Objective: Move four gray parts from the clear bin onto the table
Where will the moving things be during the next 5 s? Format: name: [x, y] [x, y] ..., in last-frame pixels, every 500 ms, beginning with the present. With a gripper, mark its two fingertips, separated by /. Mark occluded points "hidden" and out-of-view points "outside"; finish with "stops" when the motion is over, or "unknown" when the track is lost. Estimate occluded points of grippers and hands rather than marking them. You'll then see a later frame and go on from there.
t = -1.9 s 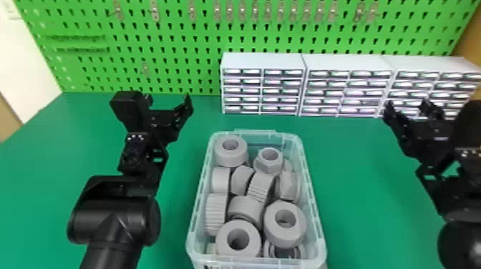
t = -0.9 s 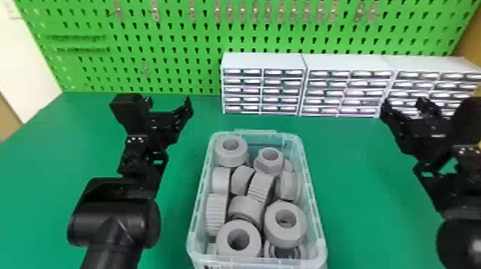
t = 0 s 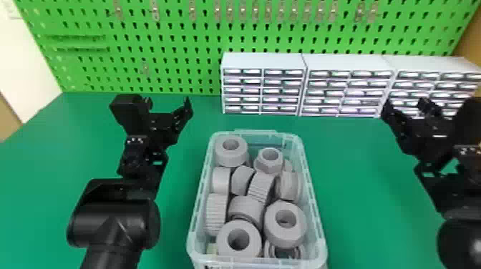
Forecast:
robot's right gripper: [391, 97]/[422, 97] [391, 98]/[422, 98] [375, 84]/[404, 82] [349, 86]/[376, 84] [326, 88]/[351, 84] [303, 93]/[327, 88] [285, 98]/[307, 92] [276, 106]/[297, 99] [267, 116]/[287, 108] [262, 134]/[281, 125] [263, 140]/[281, 131]

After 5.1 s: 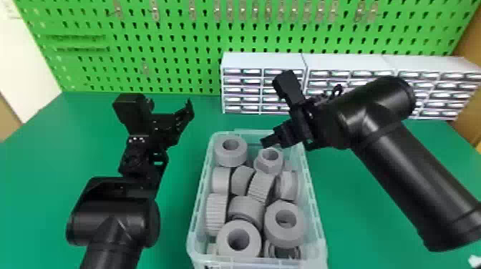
gray flanged hex nut: [268, 162] [268, 162] [268, 162] [268, 162] [268, 162] [269, 163] [270, 164] [269, 159] [267, 152] [265, 144] [277, 130]
robot's right gripper: [262, 141]/[280, 132] [259, 150]/[277, 141] [256, 157]/[275, 146] [254, 160]/[272, 148] [251, 166]/[270, 154] [256, 167]/[271, 158] [260, 167]/[267, 163] [260, 164]/[264, 161] [255, 159]/[259, 156] [255, 144]/[259, 142] [264, 126]/[268, 124]

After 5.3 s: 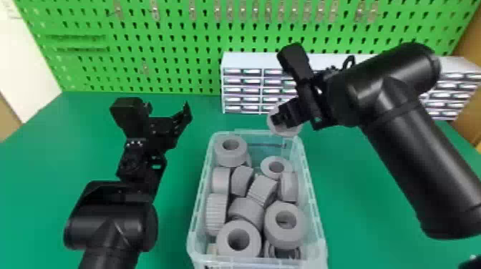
gray flanged hex nut: [284, 121] [308, 118] [342, 128] [361, 143] [368, 166] [370, 183] [369, 191] [367, 194] stops
robot's right gripper: [273, 118]/[278, 116] [297, 114]/[302, 112] [334, 119]/[339, 118] [352, 136]/[357, 135] [353, 160]/[358, 160] [360, 175]/[365, 175] [357, 186]/[362, 185] [357, 187]/[363, 186] [355, 189]/[363, 189] [351, 183]/[369, 182] [346, 163]/[368, 160]

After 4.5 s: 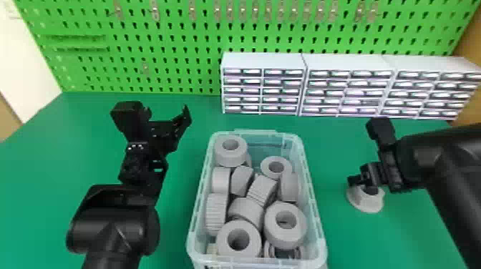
robot's right gripper: [351, 183]/[369, 182] [346, 163]/[368, 160] [329, 135]/[353, 130] [303, 127]/[329, 119] [283, 120]/[312, 109] [268, 130]/[295, 118] [262, 146]/[288, 132] [267, 155]/[292, 141] [269, 161]/[294, 148] [267, 161]/[291, 149] [257, 167]/[281, 155]

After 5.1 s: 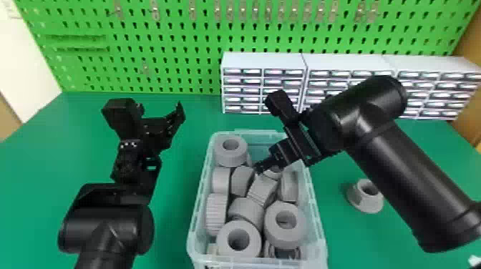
gray toothed gear: [262, 192] [262, 192] [262, 192] [261, 191] [260, 190] [258, 188] [255, 187] [252, 185] stops
robot's right gripper: [256, 169]/[280, 157] [250, 186]/[274, 175] [247, 192]/[271, 182] [247, 195]/[270, 185] [248, 198]/[266, 191] [242, 190]/[260, 184] [238, 192]/[254, 185] [238, 191]/[248, 187] [242, 194]/[259, 187] [247, 190]/[259, 186] [248, 190]/[255, 188]

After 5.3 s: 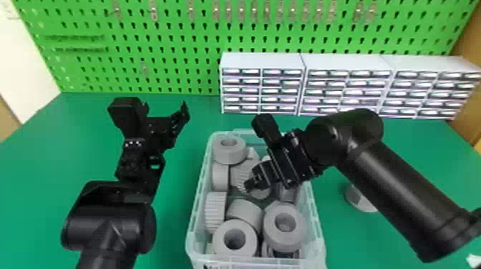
gray toothed gear: [251, 180] [247, 169] [246, 150] [262, 134] [289, 122] [316, 118] [337, 127] [345, 148] [348, 168] [342, 186] [340, 189]
robot's right gripper: [246, 186]/[253, 183] [239, 172]/[246, 169] [238, 158]/[245, 155] [255, 142]/[263, 139] [281, 129]/[289, 127] [308, 125]/[316, 124] [337, 127]/[345, 127] [341, 149]/[349, 149] [337, 173]/[346, 173] [330, 190]/[338, 190] [328, 199]/[336, 199]

